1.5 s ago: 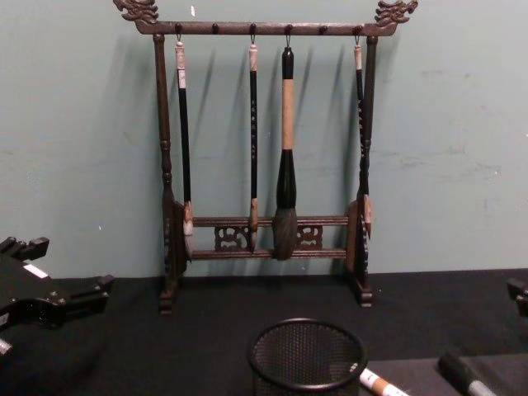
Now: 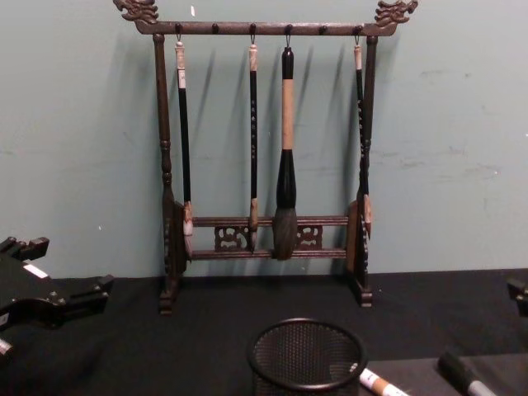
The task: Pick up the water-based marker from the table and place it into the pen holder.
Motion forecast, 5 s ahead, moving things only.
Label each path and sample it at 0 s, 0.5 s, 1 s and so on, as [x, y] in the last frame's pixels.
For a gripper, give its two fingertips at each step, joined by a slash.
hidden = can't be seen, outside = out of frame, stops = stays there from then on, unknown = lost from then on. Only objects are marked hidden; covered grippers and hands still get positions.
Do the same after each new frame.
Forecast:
robot's right gripper: [516, 287]/outside [516, 287]/outside [490, 299]/outside [444, 328]/[486, 291] [397, 358]/[436, 318] [382, 385]/[420, 343] outside/[409, 356] outside/[407, 362] outside/[405, 368] outside/[406, 372] outside/[407, 375]

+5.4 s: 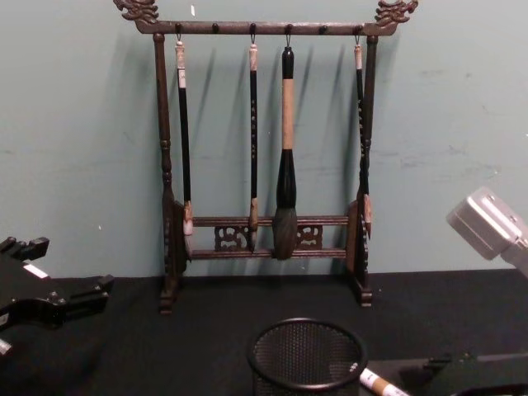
white marker with gold band: [412, 394] [410, 394] [411, 387] [412, 377] [417, 299] [391, 255] [340, 262] [299, 277] [281, 292] [294, 337] [310, 347]
robot's right gripper: outside/[406, 376] outside/[398, 384] outside/[395, 391] [387, 379]/[393, 371] [395, 278]/[403, 272] [372, 227]/[380, 222] [315, 234]/[324, 229] [274, 251]/[283, 246] [256, 270]/[266, 264] [252, 270]/[268, 260] [239, 275]/[278, 253]

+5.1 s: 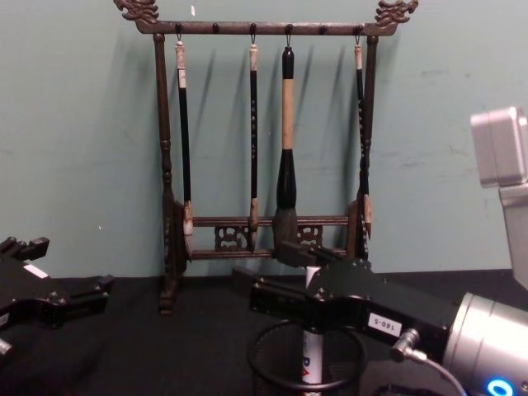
robot's right gripper: [236, 277]/[281, 251] [249, 256]/[298, 229] [326, 215]/[374, 189] [406, 283]/[454, 257] [428, 352]/[476, 322] [438, 376]/[487, 345] [442, 385]/[490, 355] [440, 389]/[489, 359] [441, 394]/[489, 365] outside/[489, 367] outside/[489, 371]

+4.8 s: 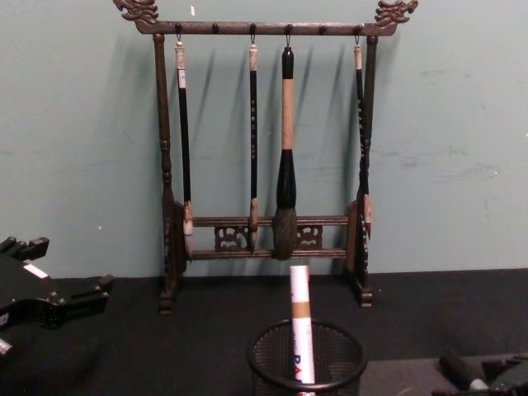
white marker with gold band: [304, 344] [304, 344] [304, 344] [304, 344] [304, 344] [304, 344] [304, 344] [304, 344] [304, 344] [309, 346] [315, 347]
silver marker with black cap: [489, 394] [489, 394] [484, 394] [478, 394] [466, 379] [429, 313] [382, 266] [337, 277] [293, 287] [288, 306] [294, 327]
robot's right gripper: outside/[488, 369] outside/[488, 371] [446, 394]/[480, 374] [460, 388]/[471, 381] [449, 368]/[460, 362] [402, 290]/[413, 284] [359, 230]/[370, 225] [286, 233]/[297, 227] [260, 253]/[272, 247] [254, 267]/[266, 260] [249, 268]/[269, 257]

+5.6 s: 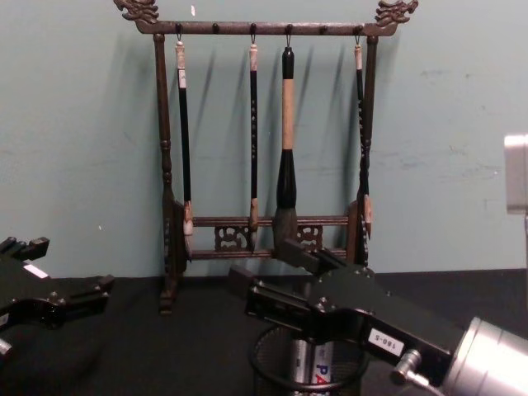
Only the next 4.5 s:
robot's right gripper: [233, 276]/[282, 249] [278, 206]/[330, 184] [393, 208]/[447, 190] [449, 287]/[508, 267] [450, 302]/[509, 281] stops

